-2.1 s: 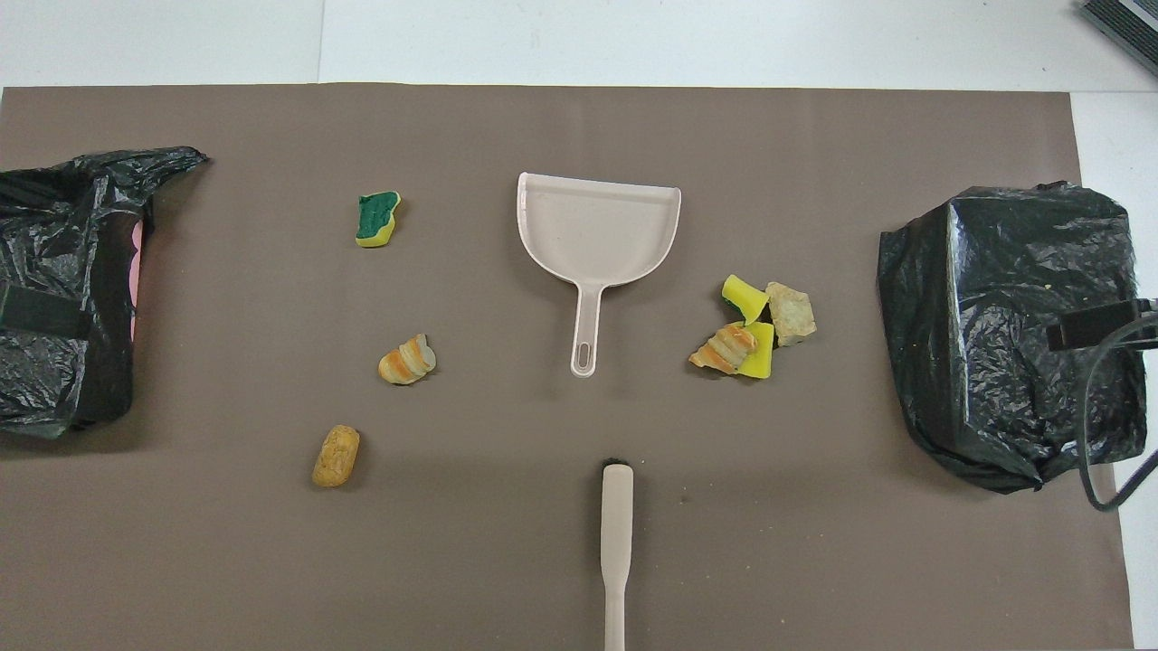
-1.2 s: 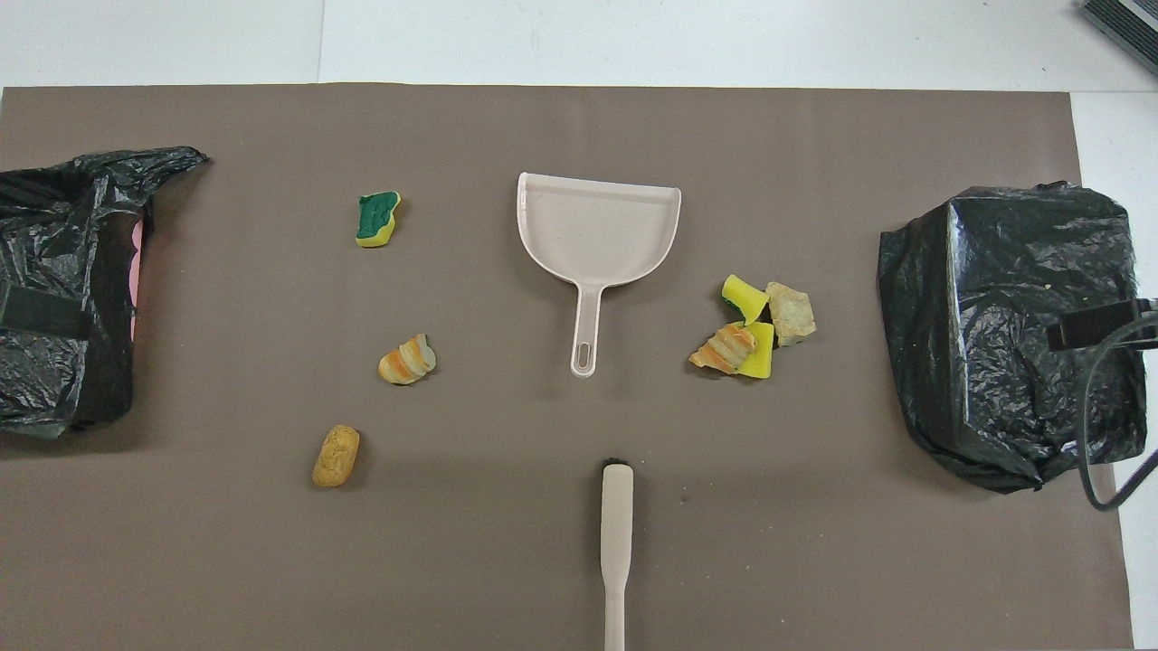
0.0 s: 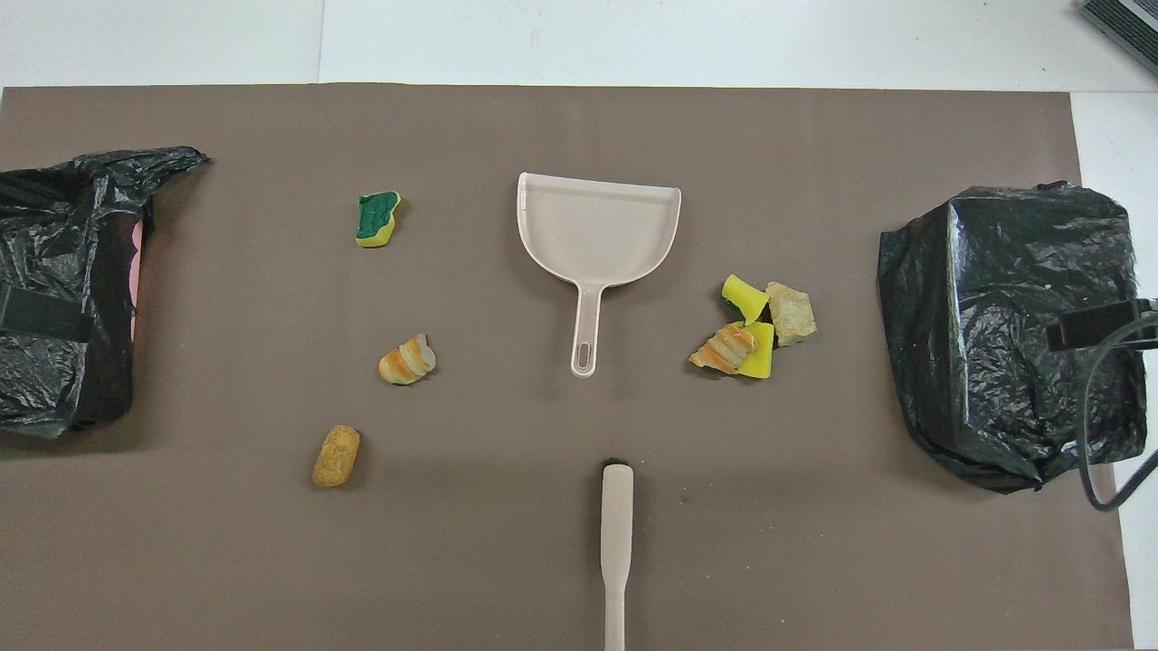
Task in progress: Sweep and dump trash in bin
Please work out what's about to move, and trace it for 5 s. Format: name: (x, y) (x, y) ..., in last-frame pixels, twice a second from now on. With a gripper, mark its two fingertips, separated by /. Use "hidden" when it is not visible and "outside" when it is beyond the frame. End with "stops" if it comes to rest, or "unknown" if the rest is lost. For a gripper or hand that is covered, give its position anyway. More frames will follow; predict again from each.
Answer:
robot's left gripper: (77, 327)/outside (119, 333)/(8, 318) (201, 360)/(94, 344) (346, 393)/(247, 381) (469, 433)/(377, 424) (549, 484)/(464, 475) (594, 533)/(513, 522) (631, 595)/(556, 582) (631, 623)/(560, 608) (637, 639)/(566, 625) (630, 631)/(579, 621)
robot's right gripper: outside/(1056, 337) outside/(1056, 337) outside/(1056, 337) outside/(1056, 337) outside/(1056, 337) outside/(1056, 337) outside/(1056, 337) (1153, 349)/(1053, 356) (1136, 367)/(1038, 376) (987, 320)/(895, 329) (848, 311)/(767, 305)

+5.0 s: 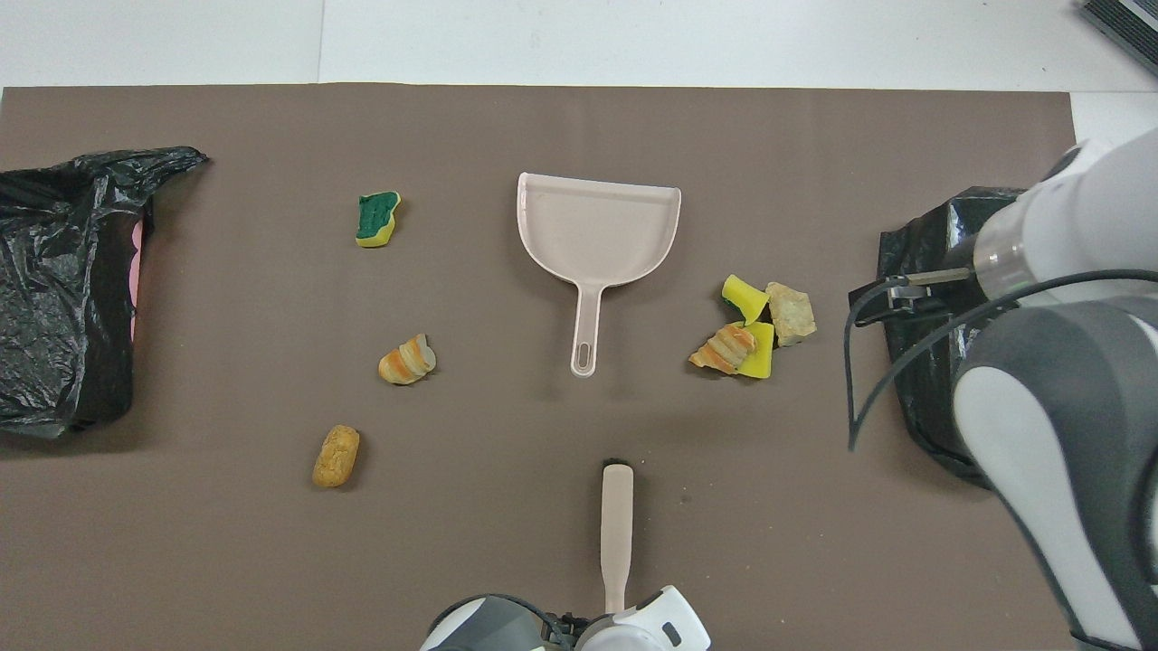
beige dustpan: (597, 251) (597, 251) (597, 251) (597, 251) (597, 251) (598, 251) (587, 250) (586, 273) (582, 326) (550, 362) (537, 364)
beige hand brush: (617, 557) (604, 556) (518, 537) (377, 530) (336, 553) (343, 538) (358, 504) (354, 458) (335, 422) (333, 407) (395, 412)
striped croissant piece: (407, 360) (407, 360) (407, 360) (407, 360) (407, 360) (407, 360) (407, 360) (411, 356) (416, 351) (419, 350) (460, 345)
golden brown nugget: (337, 456) (337, 456) (337, 456) (337, 456) (337, 456) (337, 456) hidden hidden (370, 380) (376, 380) (450, 385)
robot's left gripper: (628, 630)/(580, 621) (606, 623)/(587, 619) (520, 601)/(499, 602) (405, 584)/(383, 593) (356, 589)/(337, 604) (372, 556)/(358, 574) (413, 498)/(401, 515) (420, 458)/(407, 474) (356, 450)/(338, 460) (341, 450)/(322, 453) (407, 457)/(388, 454)
robot's right gripper: (840, 310)/(760, 304) (778, 316)/(703, 308) (744, 311)/(672, 296) (658, 307)/(592, 292) (620, 325)/(555, 314) (607, 335)/(569, 330) (612, 333)/(590, 337) (691, 327)/(676, 344) (686, 344)/(679, 366) (652, 382)/(646, 404) (636, 393)/(628, 413)

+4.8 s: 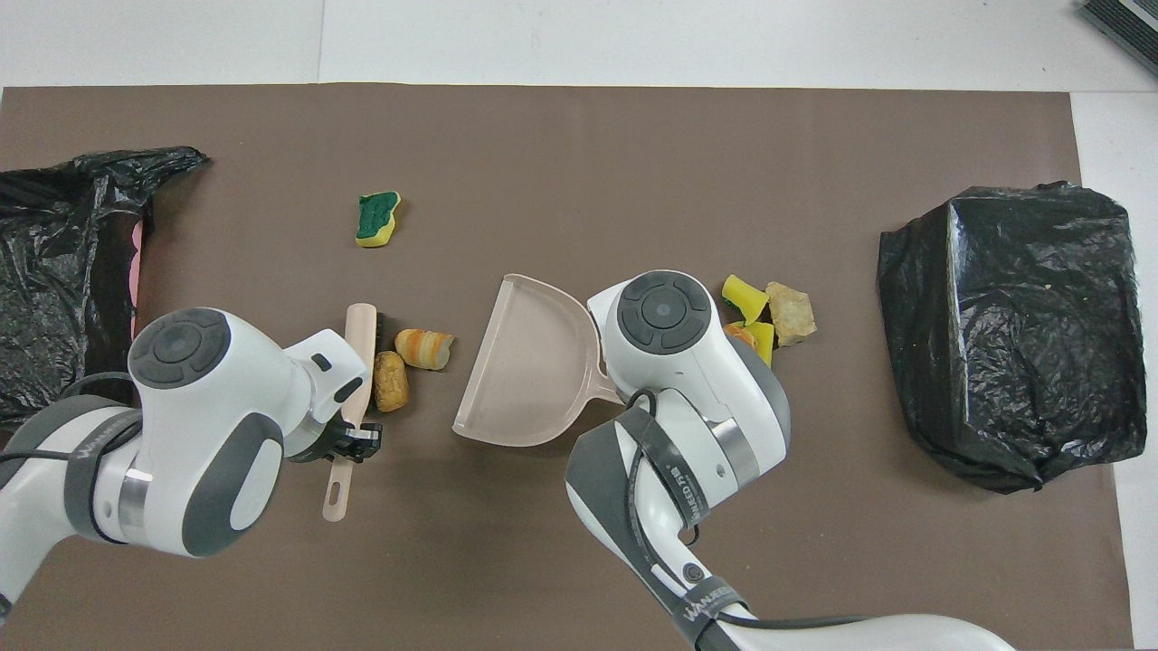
beige dustpan: (541, 365) (532, 362) (532, 362) (532, 362) (532, 362) (532, 362) (532, 362) (532, 362) (532, 360) (537, 350) (565, 316)
beige hand brush: (351, 405) (450, 419) (449, 386) (335, 241) (304, 205) (328, 215) (381, 266) (461, 348) (450, 351) (440, 358) (434, 384)
green and yellow sponge: (378, 219) (378, 219) (378, 219) (378, 219) (378, 219) (380, 220) (428, 267) (508, 337) (507, 332) (520, 318) (551, 277)
striped croissant piece: (423, 349) (506, 340) (530, 344) (530, 344) (530, 344) (530, 344) (530, 344) (548, 344) (550, 342) (557, 334) (584, 297)
golden brown nugget: (389, 382) (528, 389) (555, 389) (554, 387) (554, 387) (554, 387) (554, 387) (550, 387) (550, 387) (555, 376) (581, 342)
robot's left gripper: (362, 451)/(343, 451) (453, 469)/(435, 464) (425, 409)/(406, 405) (322, 284)/(303, 280) (293, 254)/(276, 247) (342, 278)/(327, 269) (386, 354)/(372, 344) (460, 405)/(443, 399) (448, 394)/(429, 391) (439, 420)/(419, 419) (474, 521)/(452, 522)
robot's right gripper: (644, 389)/(637, 410) (635, 393)/(628, 413) (635, 393)/(628, 413) (634, 391)/(626, 412) (633, 391)/(625, 411) (633, 391)/(625, 411) (633, 391)/(626, 411) (634, 391)/(626, 411) (634, 391)/(626, 412) (657, 366)/(647, 386) (744, 315)/(731, 335)

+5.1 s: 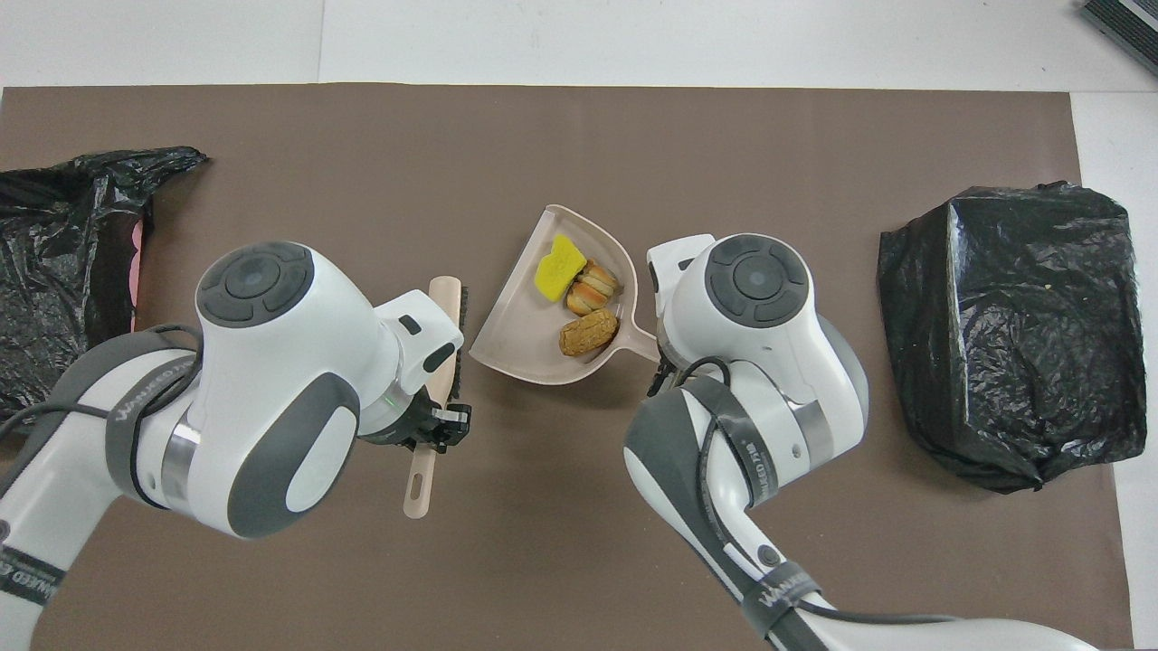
beige dustpan: (572, 307) (745, 229) (1010, 265) (1105, 300) (1123, 319) (1119, 310) (1127, 317) (1124, 350) (956, 329) (805, 295) (644, 258)
beige hand brush: (432, 391) (501, 519) (536, 564) (538, 567) stops
green and yellow sponge: (559, 266) (731, 190) (977, 237) (1065, 275) (1052, 315) (1010, 338) (1004, 349) (1004, 349) hidden hidden (1004, 349)
striped croissant piece: (592, 288) (760, 216) (1014, 244) (1110, 272) (1100, 296) (1051, 313) (1031, 329) (1031, 329) hidden hidden (1031, 329)
golden brown nugget: (588, 333) (752, 267) (1019, 305) (1117, 339) (1109, 370) (1081, 378) (1044, 396) (1044, 396) (1044, 396) hidden (1044, 396)
robot's left gripper: (488, 540)/(466, 542) (545, 616)/(525, 618) (551, 633)/(532, 635) (552, 633)/(529, 635) (560, 604)/(513, 609) (527, 451)/(450, 449) (359, 337)/(264, 330) (161, 313)/(50, 307) (118, 310)/(7, 292) (77, 311)/outside (79, 312)/outside
robot's right gripper: (772, 304)/(758, 324) (971, 273)/(960, 296) outside outside outside outside outside outside (1113, 354)/(1101, 384) (865, 376)/(840, 392) (660, 344)/(634, 347)

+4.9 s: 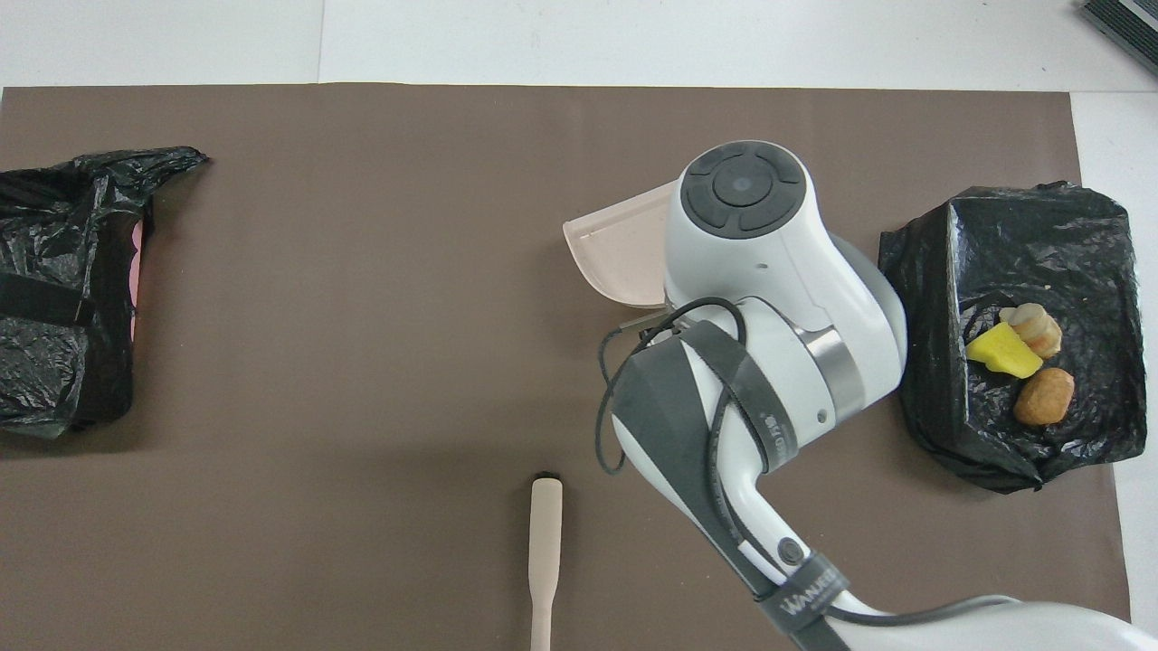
beige dustpan: (664, 260) (592, 251) (566, 244) (551, 244) stops
robot's left gripper: (79, 311)/outside (80, 312)/outside (80, 312)/outside (80, 313)/outside (83, 313)/outside (94, 299)/outside (251, 276)/(156, 253) (404, 265)/(317, 249) (528, 278)/(449, 265) (556, 294)/(486, 281) (579, 315)/(514, 304)
robot's right gripper: (705, 346)/(680, 352) (579, 329)/(555, 328) (560, 322)/(538, 320) (554, 326)/(532, 324) (575, 329)/(523, 330) (629, 346)/(551, 355) (661, 471)/(574, 488) (626, 604)/(546, 614) outside outside outside

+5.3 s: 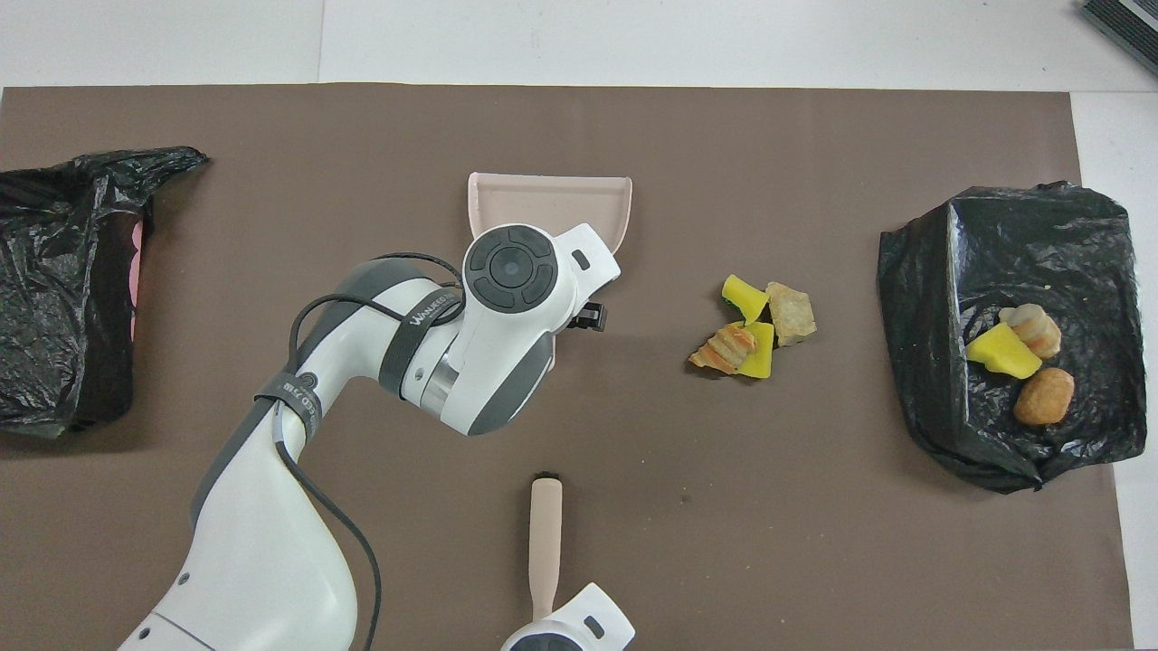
beige dustpan: (548, 248) (547, 242) (543, 240) (529, 266) (537, 305) (561, 338) (568, 362) (570, 375) (569, 382) (562, 383) (552, 380)
beige hand brush: (545, 570) (555, 565) (572, 555) (655, 493) (759, 410) (836, 347) (858, 328) (818, 353) (756, 391) (701, 414) (633, 443)
yellow sponge piece: (744, 297) (744, 297) (744, 297) (744, 297) (744, 297) (744, 297) (744, 297) (712, 317) (667, 346) (621, 363) (548, 356)
yellow sponge piece: (755, 351) (755, 351) (755, 351) (755, 351) (755, 351) (755, 351) (755, 351) (730, 369) (692, 393) (641, 408) (563, 412)
striped croissant piece: (724, 349) (724, 349) (724, 349) (724, 349) (724, 349) (724, 349) (724, 349) (701, 368) (668, 400) (631, 433) (572, 434)
pale bread chunk: (791, 313) (791, 313) (791, 313) (791, 313) (791, 313) (791, 313) (791, 313) (758, 328) (710, 349) (655, 363) (584, 374)
robot's left gripper: (572, 316)/(519, 307) (552, 310)/(529, 307) (505, 318)/(483, 307) (453, 317)/(438, 298) (465, 345)/(456, 323) (484, 375)/(477, 352) (492, 406)/(485, 383) (489, 411)/(483, 387) (483, 417)/(477, 394) (480, 418)/(474, 395) (462, 403)/(458, 379)
robot's right gripper: outside outside (599, 637)/(577, 635) (706, 560)/(684, 562) (785, 473)/(764, 478) (883, 404)/(862, 411) (909, 385)/(888, 392) (860, 419)/(841, 424) (772, 460)/(754, 465) (695, 504)/(676, 509) (666, 519)/(646, 523)

